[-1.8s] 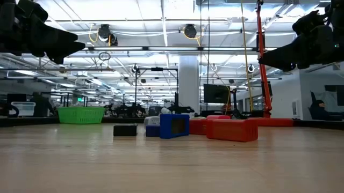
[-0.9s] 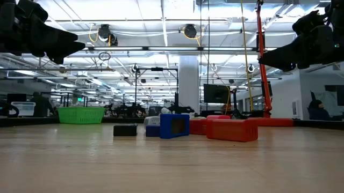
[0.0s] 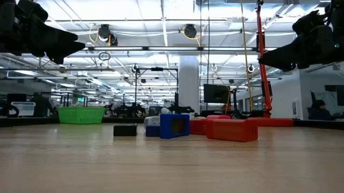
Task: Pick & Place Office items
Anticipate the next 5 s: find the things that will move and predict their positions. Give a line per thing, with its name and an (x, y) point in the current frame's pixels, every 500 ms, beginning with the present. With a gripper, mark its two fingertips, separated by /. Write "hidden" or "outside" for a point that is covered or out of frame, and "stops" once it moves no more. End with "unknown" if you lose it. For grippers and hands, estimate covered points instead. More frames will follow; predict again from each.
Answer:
robot's right gripper: (262, 68)/(258, 71) (262, 68)/(258, 71) (263, 68)/(258, 71) (262, 67)/(258, 71) (260, 50)/(257, 61) (266, 48)/(255, 65) (234, 101)/(234, 102) (216, 126)/(224, 123) (219, 131)/(226, 128) stops

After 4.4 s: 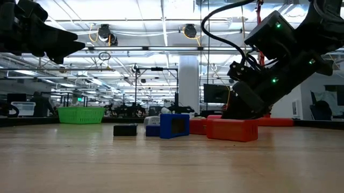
pink charger block: (218, 122) (218, 122) (218, 121) (217, 116) (216, 84) (217, 57) (217, 50) (216, 46) (217, 41) (218, 36) (219, 31)
robot's left gripper: (85, 46)/(78, 37) (85, 46)/(78, 37) (85, 46)/(78, 37) (85, 46)/(78, 37) (85, 46)/(78, 37) (85, 38)/(78, 27) (85, 28)/(78, 15) (111, 50)/(112, 38) (164, 28)/(166, 14) (203, 29)/(206, 11) (219, 40)/(226, 25)
robot's right gripper: (217, 130)/(226, 129) (218, 130)/(225, 129) (221, 132)/(223, 131) (219, 130)/(221, 129) (217, 89)/(218, 90) (218, 57)/(217, 62) (219, 57)/(217, 62) (217, 51)/(215, 57) (219, 48)/(216, 54) (221, 35)/(217, 43) (221, 36)/(217, 44)

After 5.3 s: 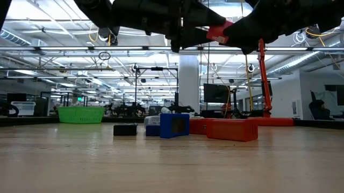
pink charger block: (220, 32) (220, 32) (219, 31) (201, 23) (153, 40) (111, 65) (95, 79) (85, 90) (79, 100) (80, 110) hidden
robot's left gripper: (217, 35)/(223, 18) (216, 37)/(222, 20) (217, 33)/(221, 24) (200, 25)/(204, 17) (150, 43)/(155, 38) (104, 68)/(111, 65) (92, 84)/(101, 81) (82, 96)/(91, 93) (71, 101)/(81, 100) (72, 100)/(82, 98) (70, 99)/(88, 96)
robot's right gripper: (222, 37)/(217, 44) (222, 36)/(217, 44) (222, 37)/(217, 45) (227, 43)/(221, 50) (233, 36)/(227, 44) stops

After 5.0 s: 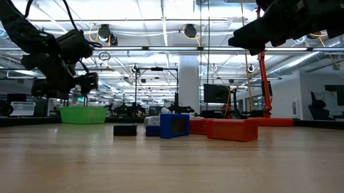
red multi-port USB charger: (232, 130) (232, 130) (232, 130) (232, 130) (233, 130) (241, 130) (238, 130) (225, 127) (231, 126) stops
robot's left gripper: (70, 99)/(88, 96) (105, 82)/(118, 74) (124, 65)/(130, 52) stops
robot's right gripper: (232, 38)/(227, 45) (233, 41)/(228, 48) (228, 66)/(224, 69) (217, 100)/(212, 104) (203, 127)/(202, 127) (217, 87)/(209, 98) (264, 109)/(243, 124) (237, 122)/(233, 123) (240, 124)/(230, 120) (240, 113)/(226, 111) (240, 127)/(229, 124)

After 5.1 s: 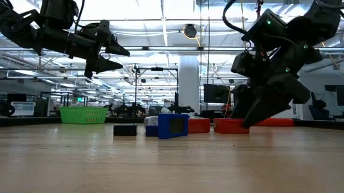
red multi-port USB charger: (232, 126) (232, 126) (231, 126) (228, 117) (220, 83) (220, 64) (223, 61) (223, 55) (221, 53) (220, 51) (218, 48)
robot's left gripper: (124, 66)/(130, 54) (124, 66)/(130, 54) (124, 66)/(130, 54) (124, 66)/(130, 53) (128, 62)/(132, 47) (162, 60)/(168, 47) (204, 60)/(214, 46) (213, 60)/(224, 46) (216, 58)/(226, 41) (219, 53)/(224, 44) (219, 44)/(223, 37)
robot's right gripper: (242, 128)/(230, 125) (244, 130)/(232, 127) (241, 130)/(232, 127) (235, 116)/(227, 115) (226, 78)/(220, 76) (225, 72)/(225, 63) (228, 71)/(228, 60) (227, 62)/(227, 52) (227, 58)/(227, 48) (226, 58)/(226, 48) (224, 54)/(226, 49)

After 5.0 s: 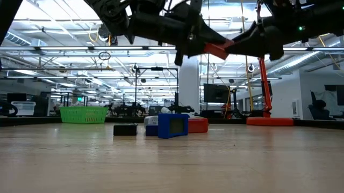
red multi-port USB charger: (218, 48) (193, 35) (146, 45) (114, 64) (96, 80) (85, 85) (76, 91) (76, 98) (74, 100) hidden hidden
robot's left gripper: (219, 44)/(223, 37) (194, 33)/(199, 28) (147, 44)/(151, 40) (114, 62)/(119, 60) (94, 79)/(101, 78) (84, 83)/(91, 82) (74, 89)/(82, 88) (75, 98)/(83, 97) (72, 100)/(81, 98) (73, 99)/(85, 97) (104, 77)/(112, 71)
robot's right gripper: (224, 54)/(226, 49) (235, 36)/(231, 41) (243, 36)/(236, 46) (243, 50)/(236, 60) (241, 56)/(236, 66) stops

